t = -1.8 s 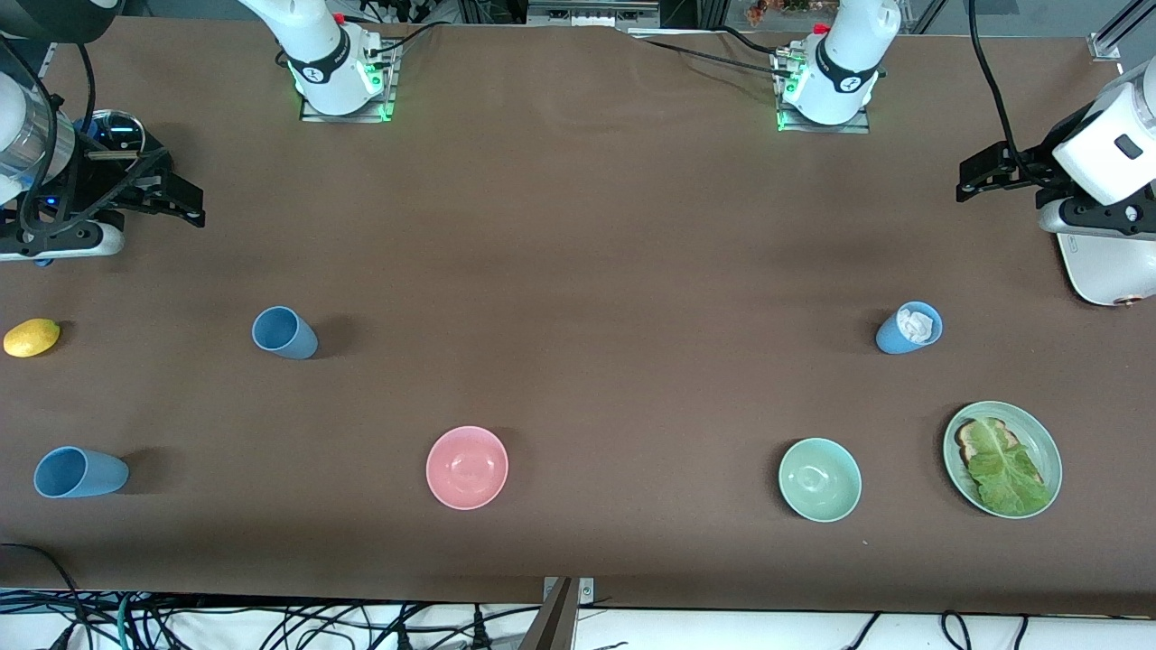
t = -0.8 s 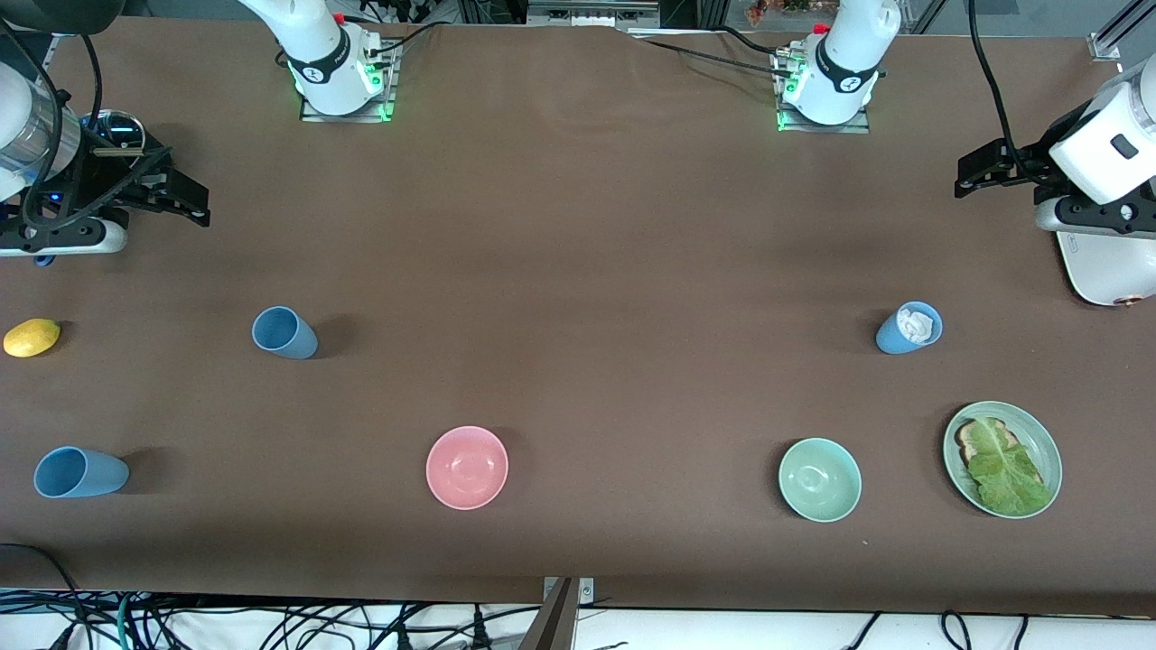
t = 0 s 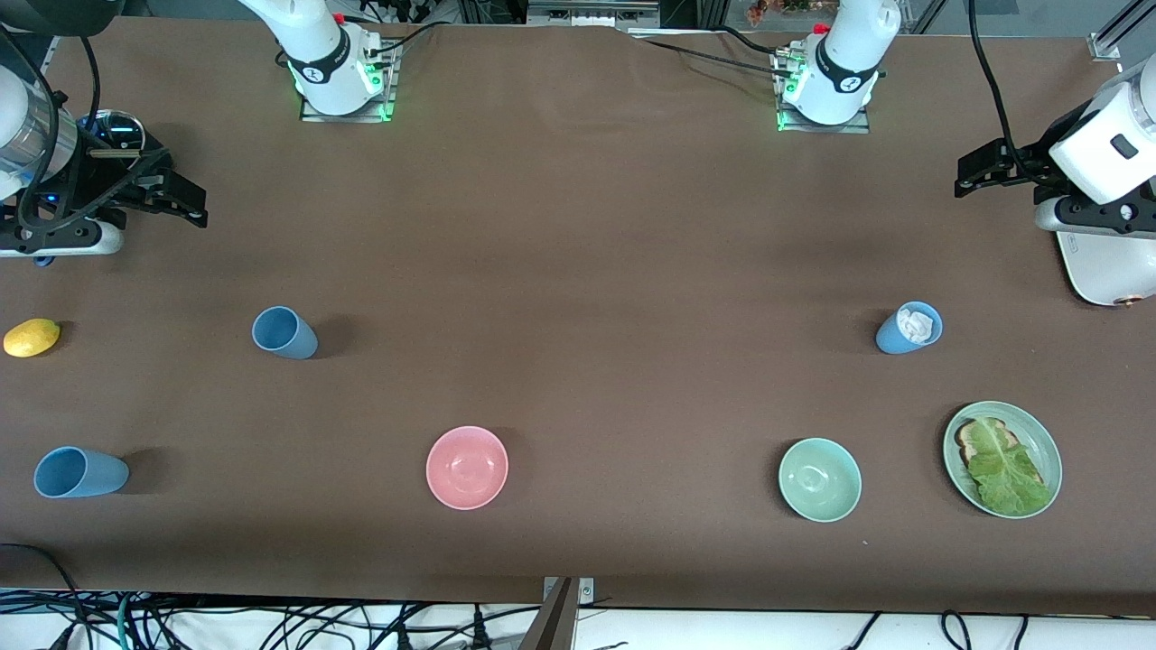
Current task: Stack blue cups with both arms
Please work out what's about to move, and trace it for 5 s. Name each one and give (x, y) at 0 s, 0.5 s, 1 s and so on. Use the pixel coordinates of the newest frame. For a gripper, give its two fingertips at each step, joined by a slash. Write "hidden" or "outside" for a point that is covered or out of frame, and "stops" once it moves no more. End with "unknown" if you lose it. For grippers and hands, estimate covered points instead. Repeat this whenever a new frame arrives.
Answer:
robot's left gripper: (959, 189)/(1033, 196) (959, 189)/(1032, 196) (959, 189)/(1032, 196) (959, 189)/(1032, 196) (959, 189)/(1032, 196) (959, 189)/(1032, 196) (930, 214)/(997, 223) (896, 274)/(955, 281) (900, 312)/(955, 316) (939, 326)/(988, 338) (929, 331)/(977, 346)
robot's right gripper: (127, 222)/(201, 220) (128, 222)/(202, 220) (128, 222)/(202, 220) (128, 223)/(202, 221) (127, 223)/(201, 221) (129, 225)/(203, 223) (131, 227)/(205, 221) (136, 229)/(209, 224) (155, 252)/(225, 245) (166, 272)/(234, 265) (149, 241)/(220, 234)

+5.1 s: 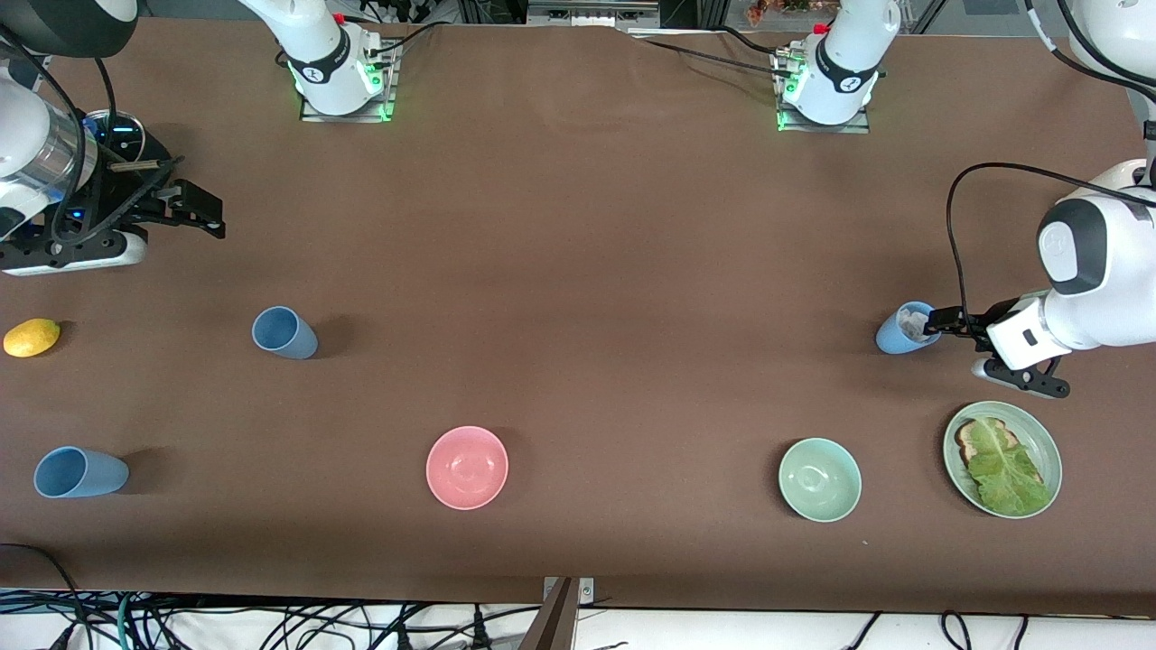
blue cup with white contents: (909, 329) (909, 329) (909, 329) (909, 329) (909, 329) (909, 329) (914, 325) (921, 321) (881, 310) (816, 295) (743, 286)
robot's left gripper: (928, 330)/(977, 345) (931, 319)/(980, 336) (922, 321)/(970, 339) (918, 322)/(965, 340) (914, 323)/(962, 340) (915, 328)/(947, 340) (925, 333)/(928, 334) (932, 332)/(935, 333) (952, 320)/(955, 321) (887, 307)/(891, 308) (763, 280)/(767, 280)

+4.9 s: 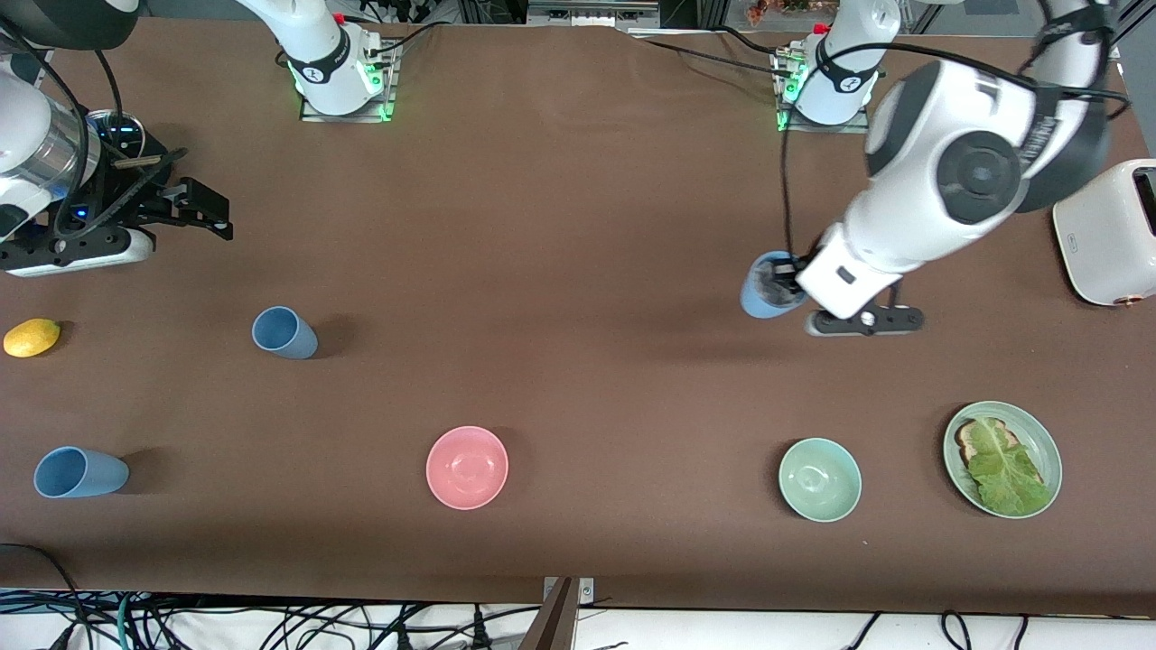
blue cup with white contents: (771, 285) (676, 288) (596, 294) (564, 308) (565, 324) (566, 332) stops
robot's left gripper: (797, 287)/(800, 287) (685, 266)/(688, 265) (612, 288)/(615, 287) (580, 297)/(583, 296) (580, 316)/(583, 314) (581, 325)/(583, 324) (578, 329)/(586, 324) (568, 339)/(606, 319) (565, 340)/(607, 318) (558, 336)/(603, 316) (569, 312)/(619, 295)
robot's right gripper: (156, 243)/(227, 233) (156, 245)/(226, 235) (162, 246)/(233, 235) (156, 247)/(227, 236) (152, 257)/(220, 249) (164, 266)/(230, 258) (167, 272)/(233, 264) (155, 269)/(223, 261) (133, 241)/(204, 233) (141, 246)/(210, 240) (142, 247)/(210, 240)

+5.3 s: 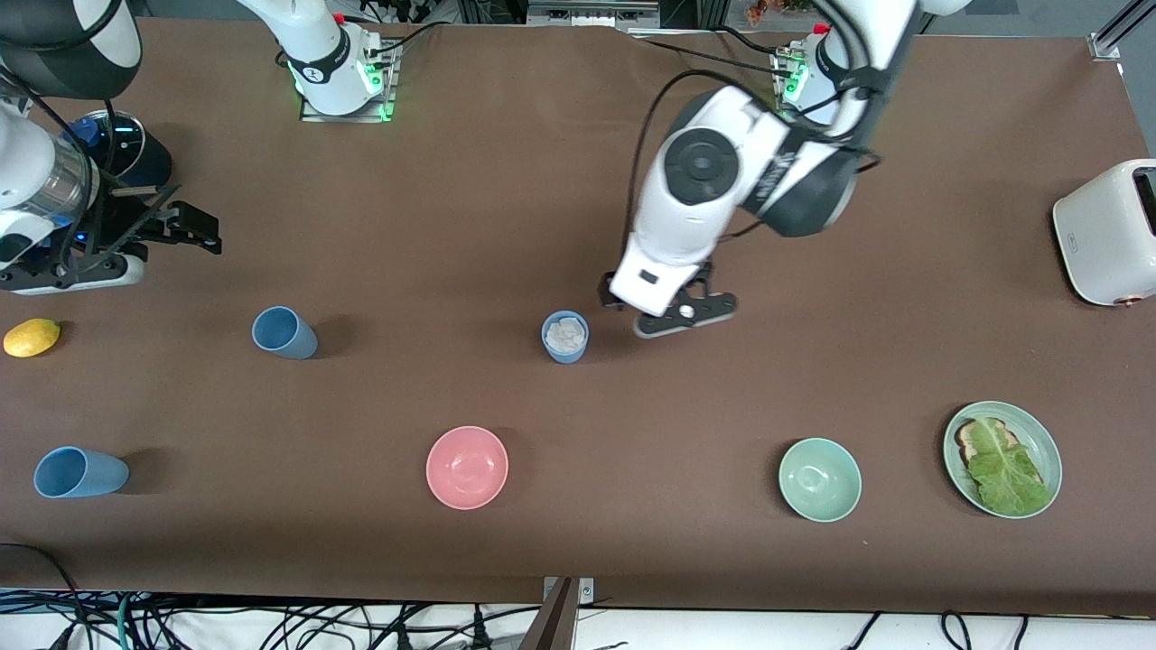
empty blue cup: (284, 332) (284, 332) (284, 332) (284, 332) (284, 332) (284, 332) (284, 329) (291, 322) (329, 310) (393, 293) (491, 285)
robot's left gripper: (621, 302)/(677, 289) (766, 300)/(830, 301) (900, 316)/(964, 324) (962, 303)/(1029, 307) (965, 266)/(1035, 272) (991, 234)/(1064, 238) (994, 219)/(1065, 222) (989, 197)/(1060, 200) (977, 184)/(1047, 188) (976, 167)/(1048, 173) (971, 150)/(1042, 157)
robot's right gripper: (149, 254)/(216, 247) (172, 274)/(235, 268) (210, 301)/(268, 295) (241, 323)/(294, 318) (262, 331)/(311, 325) (274, 322)/(321, 316) (292, 319)/(312, 316) (298, 320)/(301, 320) (329, 310)/(332, 310) (399, 287)/(402, 287) (502, 281)/(505, 281)

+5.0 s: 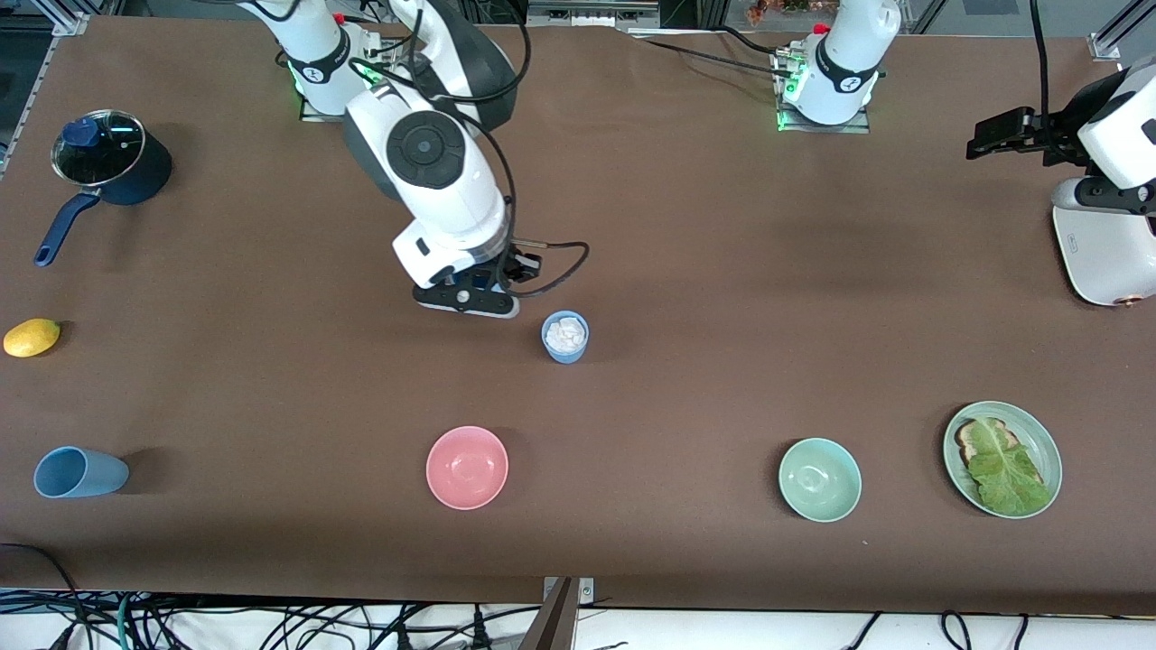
empty blue cup: (491, 285) (537, 303) (555, 315) (564, 320) stops
robot's left gripper: (971, 150)/(1043, 157) (965, 135)/(1036, 142) (960, 135)/(1029, 142) (957, 136)/(1027, 143) (957, 137)/(1027, 144) (957, 137)/(1026, 144) (955, 145)/(1024, 152) (956, 158)/(1026, 165) (957, 164)/(1027, 171) stops
robot's right gripper: (502, 281)/(505, 281) (548, 302)/(551, 303) (562, 315)/(565, 316) (573, 313)/(576, 314) (575, 316)/(577, 317) (577, 319)/(580, 320) (554, 324)/(589, 334) (467, 316)/(525, 329) (326, 246)/(393, 248) (179, 195)/(252, 192) (135, 193)/(206, 186)

